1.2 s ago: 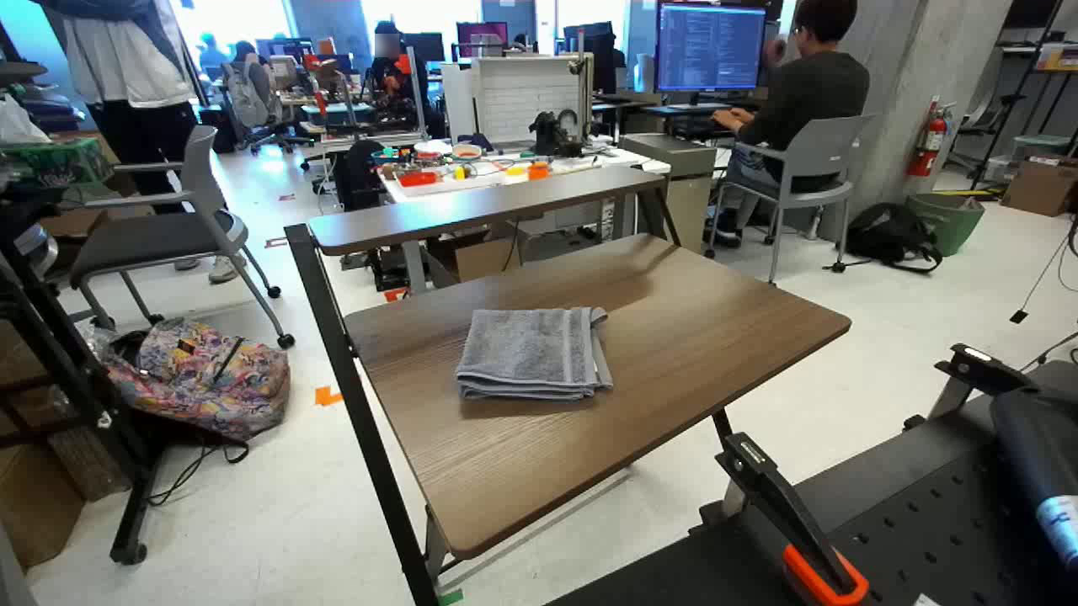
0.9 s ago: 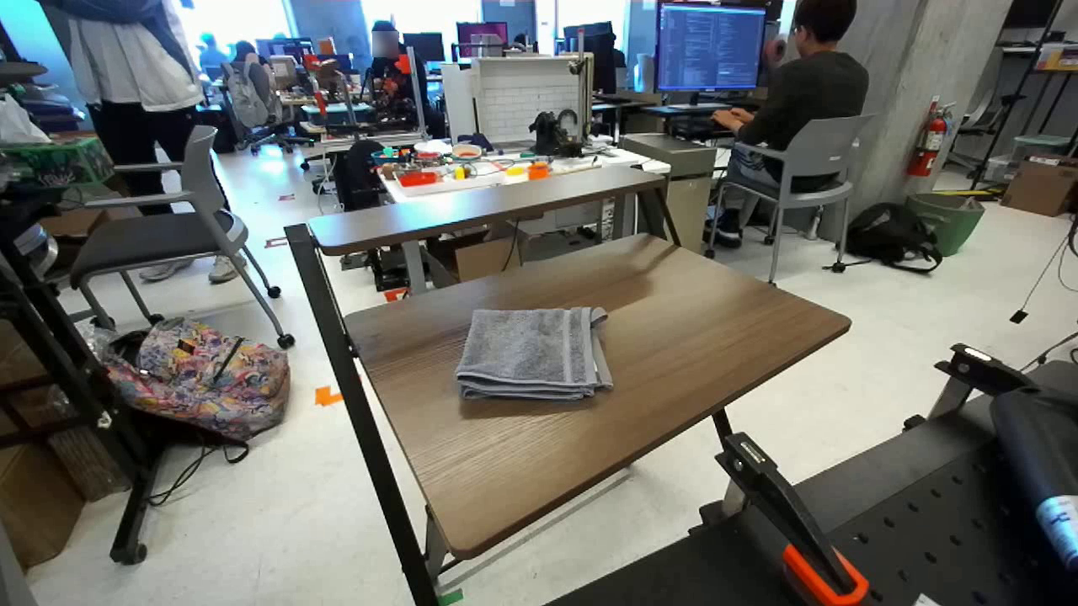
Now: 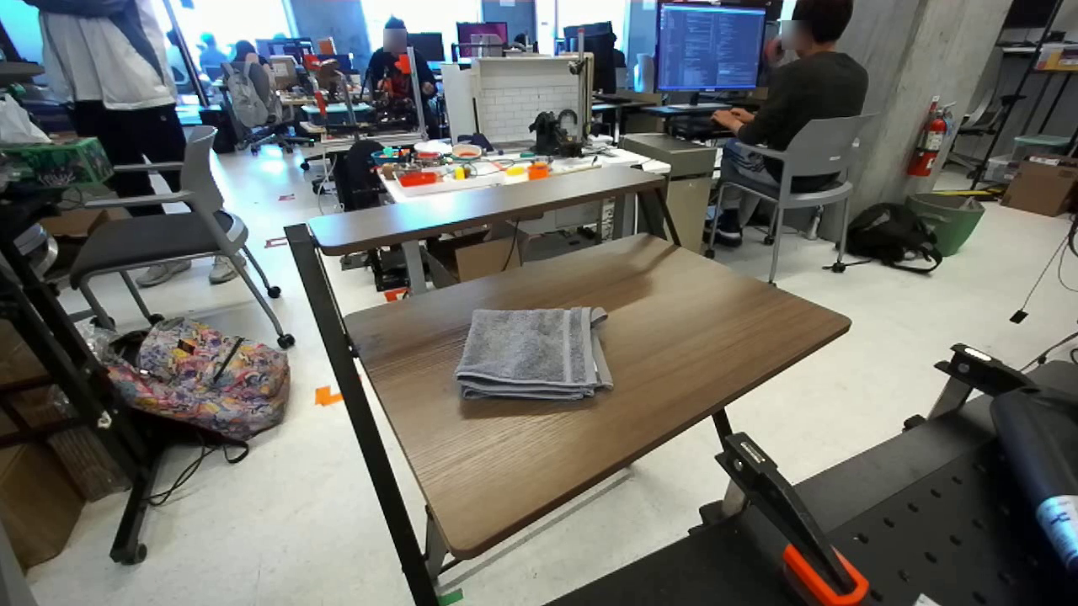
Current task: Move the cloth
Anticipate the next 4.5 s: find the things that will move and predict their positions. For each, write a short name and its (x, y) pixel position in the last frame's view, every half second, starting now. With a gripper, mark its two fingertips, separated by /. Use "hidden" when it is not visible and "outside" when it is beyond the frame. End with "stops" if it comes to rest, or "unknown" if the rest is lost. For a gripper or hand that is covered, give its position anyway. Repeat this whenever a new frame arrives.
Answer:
folded gray cloth: (532, 353) (532, 353) (532, 353) (532, 353) (532, 353) (532, 353) (539, 351) (569, 340) (622, 323) (667, 308)
gripper: outside (839, 84)/(788, 87) (634, 190)/(562, 205) (560, 272)/(492, 287) (545, 313)/(483, 331) (531, 326)/(473, 343) (548, 337)/(493, 354) (578, 330)/(526, 346) (633, 313)/(583, 326) (690, 295)/(641, 305)

